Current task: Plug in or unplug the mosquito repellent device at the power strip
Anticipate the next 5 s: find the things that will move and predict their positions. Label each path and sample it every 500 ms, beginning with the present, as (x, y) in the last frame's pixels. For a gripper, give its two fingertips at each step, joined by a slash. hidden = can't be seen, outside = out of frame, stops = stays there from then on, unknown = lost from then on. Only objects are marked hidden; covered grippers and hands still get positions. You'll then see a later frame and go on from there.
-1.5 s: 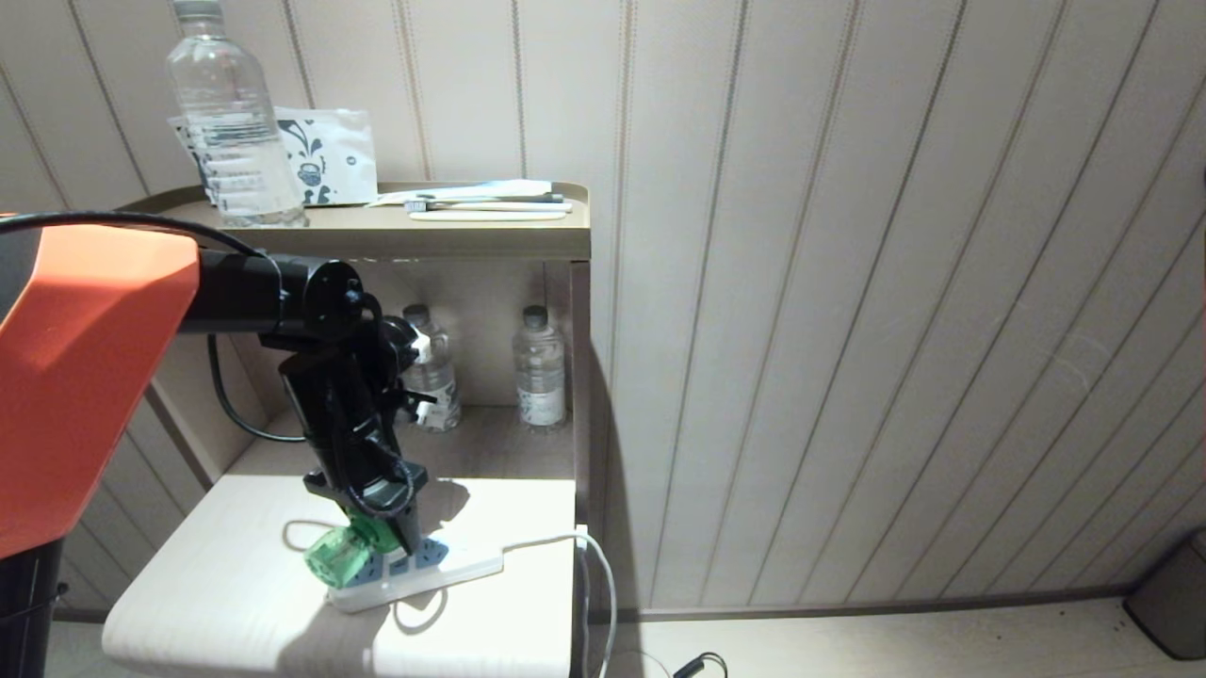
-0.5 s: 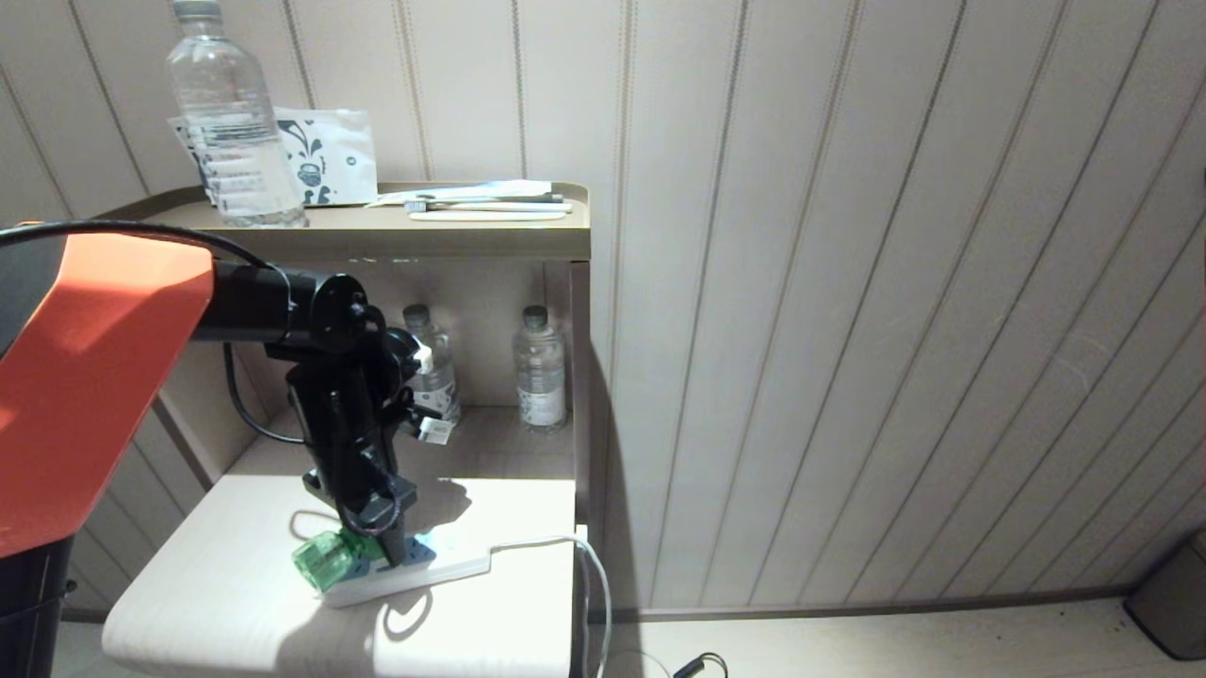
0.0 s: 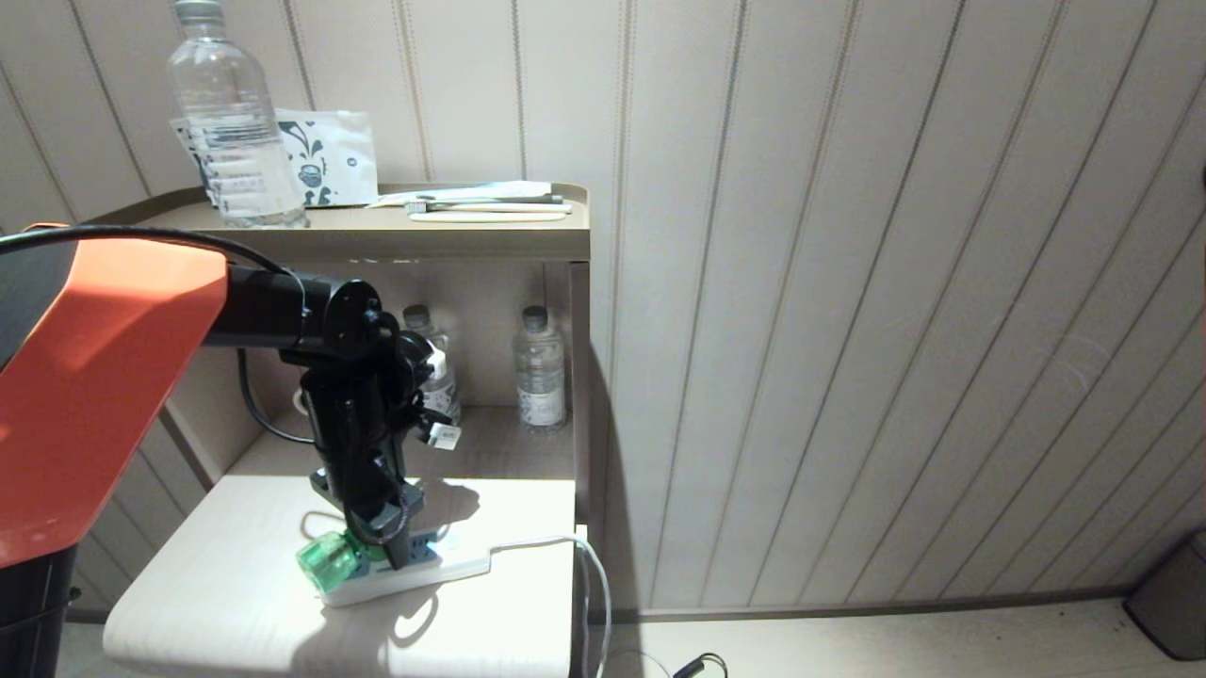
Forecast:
robot's left gripper: (364, 540)/(396, 567) (361, 553)/(393, 580) (358, 551)/(398, 585) (355, 536)/(410, 577) (338, 507)/(402, 552) (333, 518)/(402, 562) (340, 530)/(409, 573) (344, 538)/(413, 580) (345, 542)/(415, 582) (348, 514)/(419, 553) (332, 480)/(409, 519)

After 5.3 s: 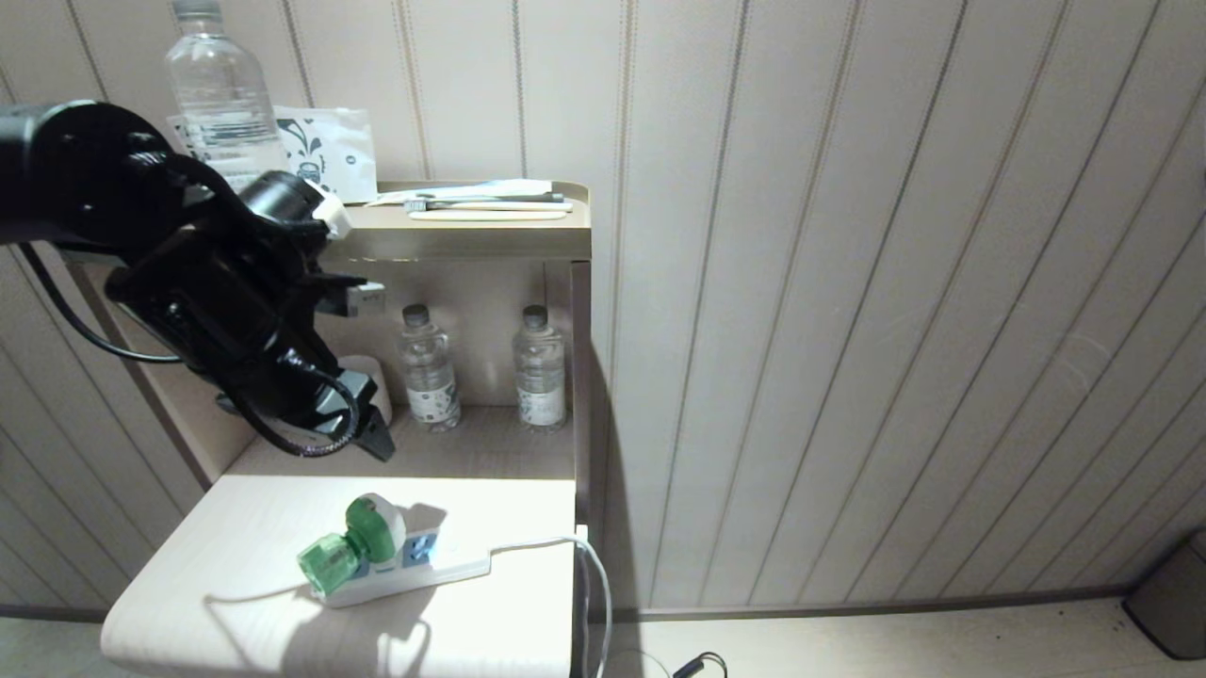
robot's left gripper: (314, 430)/(387, 453) (248, 324)/(250, 324) (114, 426)/(117, 426) outside outside outside outside outside outside outside outside

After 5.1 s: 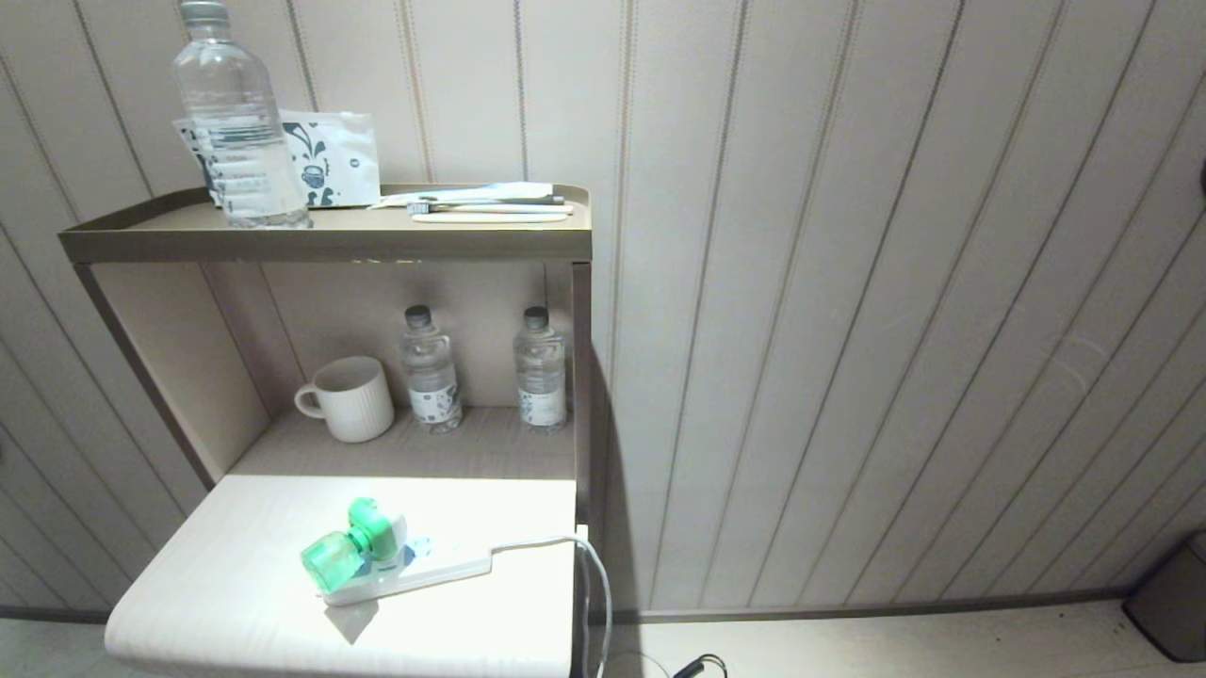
robot's left gripper: outside outside (132, 470)/(134, 472) (271, 459)/(273, 460) (296, 465)/(329, 491) (288, 476)/(346, 532) (324, 474)/(386, 533) (333, 476)/(405, 519) (336, 482)/(408, 527) (345, 493)/(416, 542) (344, 508)/(414, 561)

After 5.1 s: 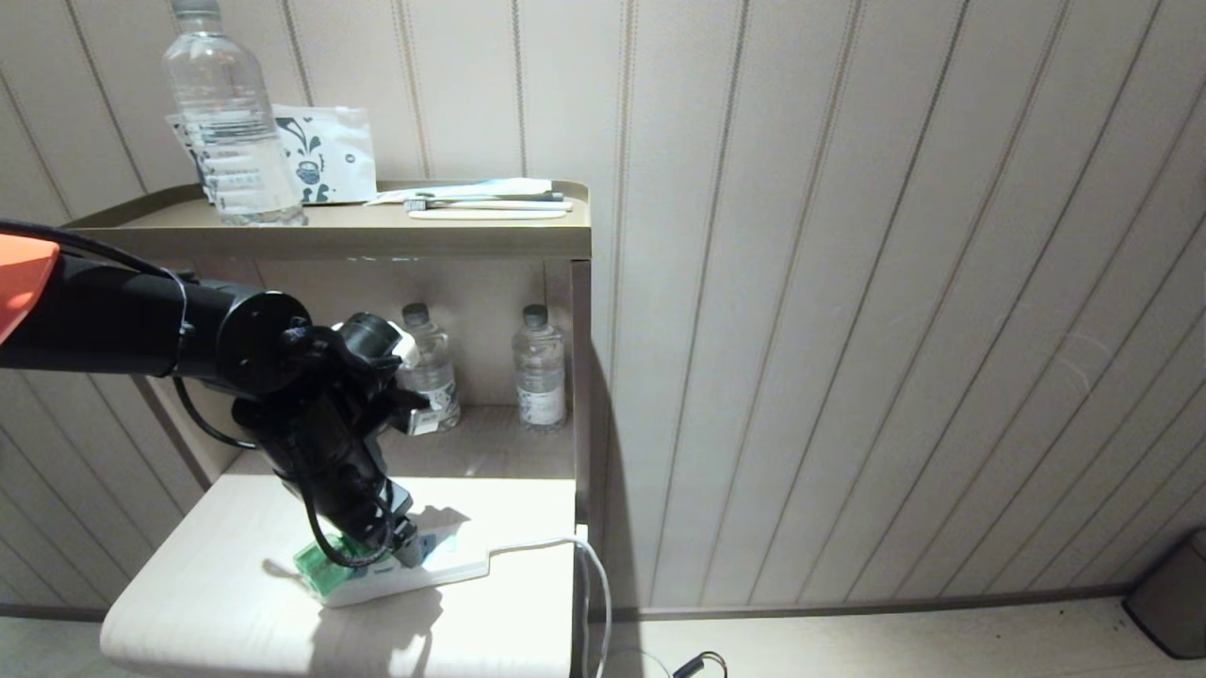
robot's left gripper: (346, 507)/(415, 559) (364, 515)/(400, 542) (361, 520)/(396, 547) (364, 518)/(398, 546) (364, 521)/(399, 547) (363, 520)/(398, 547) (363, 517)/(399, 543) (370, 515)/(407, 541) (377, 515)/(414, 542) stops
robot's right gripper: outside outside outside outside outside outside outside (730, 427)/(733, 425) (549, 507)/(552, 505) (500, 543)/(503, 541) (493, 549)/(496, 547)

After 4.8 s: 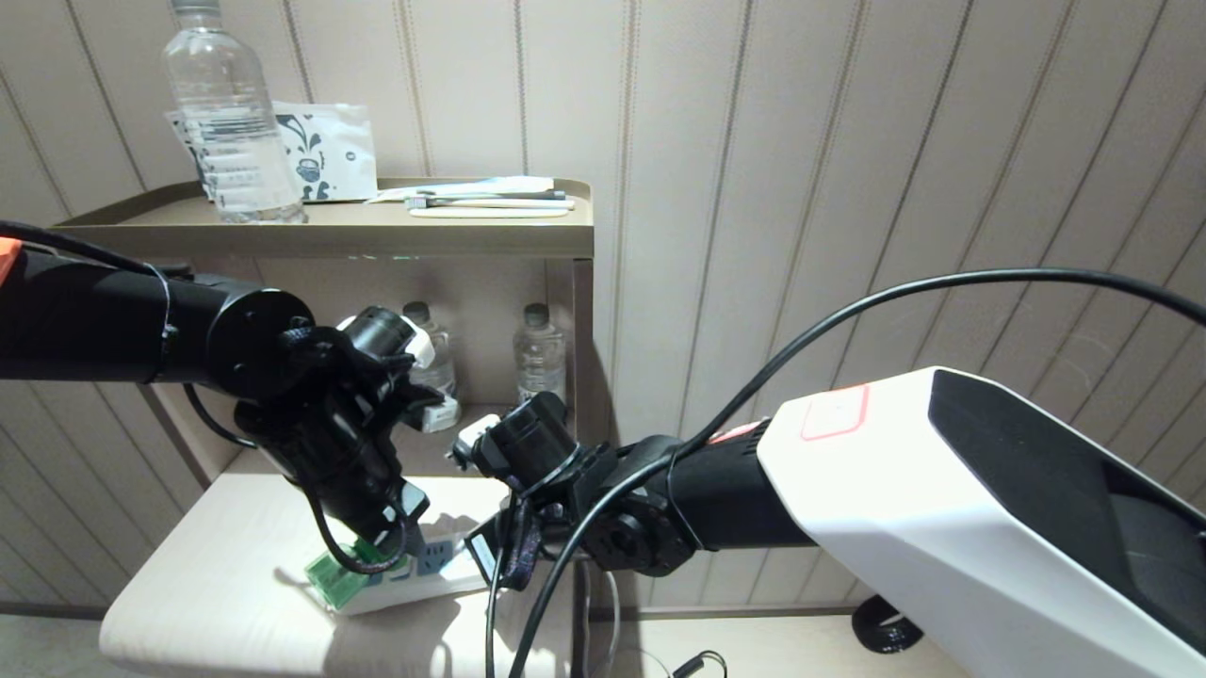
green mosquito repellent device: (358, 561) (367, 563) (371, 563) (371, 558) (371, 541) (363, 523) (317, 480) (233, 481) (213, 498) (171, 531) (142, 552)
robot's left gripper: (379, 519)/(415, 546) (384, 521)/(421, 548) (388, 520)/(425, 546) (394, 521)/(430, 547) (394, 500)/(431, 525) (386, 475)/(424, 500) (325, 427)/(369, 447) (252, 421)/(304, 438) (232, 434)/(286, 451) (184, 457)/(243, 473) (83, 525)/(156, 536)
robot's right gripper: (496, 545)/(499, 543) (485, 558)/(488, 555) (485, 573)/(487, 571) (491, 585)/(494, 583) (491, 593)/(493, 590) (490, 592)/(493, 589) (490, 571)/(493, 569) (481, 500)/(484, 497) (515, 392)/(519, 390) (789, 269)/(793, 267) (1173, 380)/(1178, 378)

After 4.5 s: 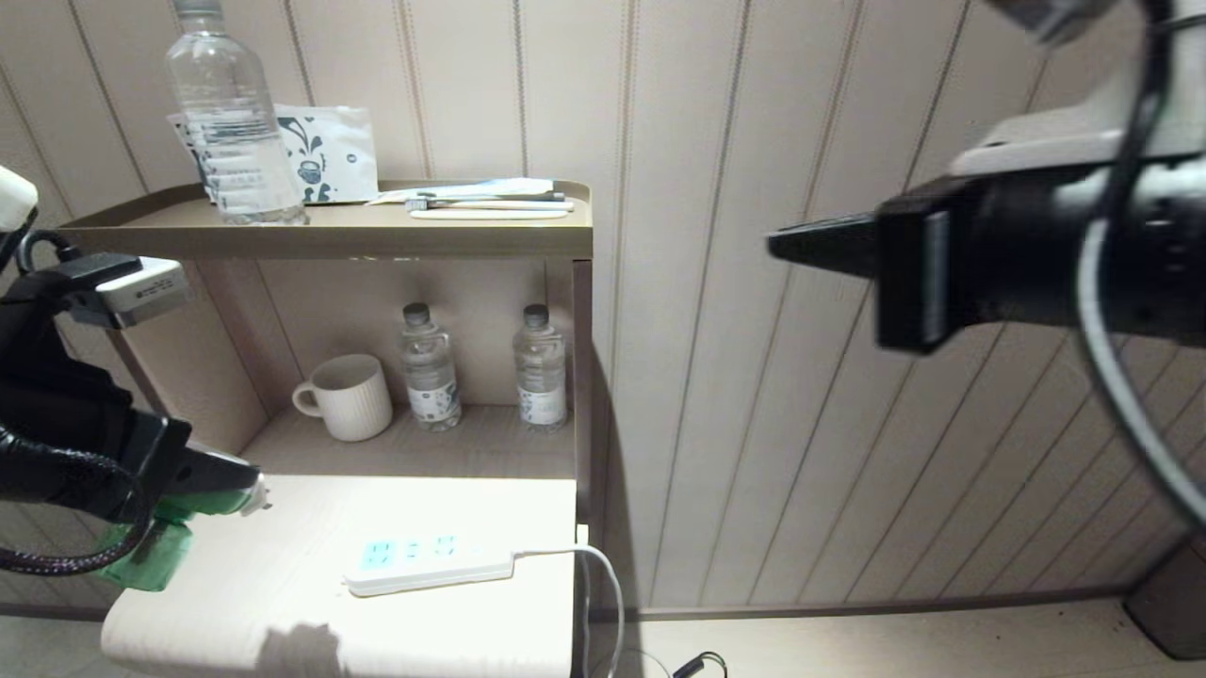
green mosquito repellent device: (173, 529) (144, 550) (114, 572) (87, 592) (96, 604) (104, 616) (132, 602) (190, 550) (230, 500) (259, 501) (291, 513)
robot's left gripper: (188, 454)/(248, 470) (88, 521)/(161, 532) (61, 536)/(135, 546) (79, 525)/(152, 535) (95, 515)/(166, 525) (87, 549)/(157, 560) (127, 552)/(192, 562) (172, 508)/(233, 505) (196, 453)/(249, 438) (232, 481)/(283, 464) (262, 484)/(311, 466)
robot's right gripper: (764, 272)/(768, 270) (1138, 364)/(1143, 363) outside outside outside stops

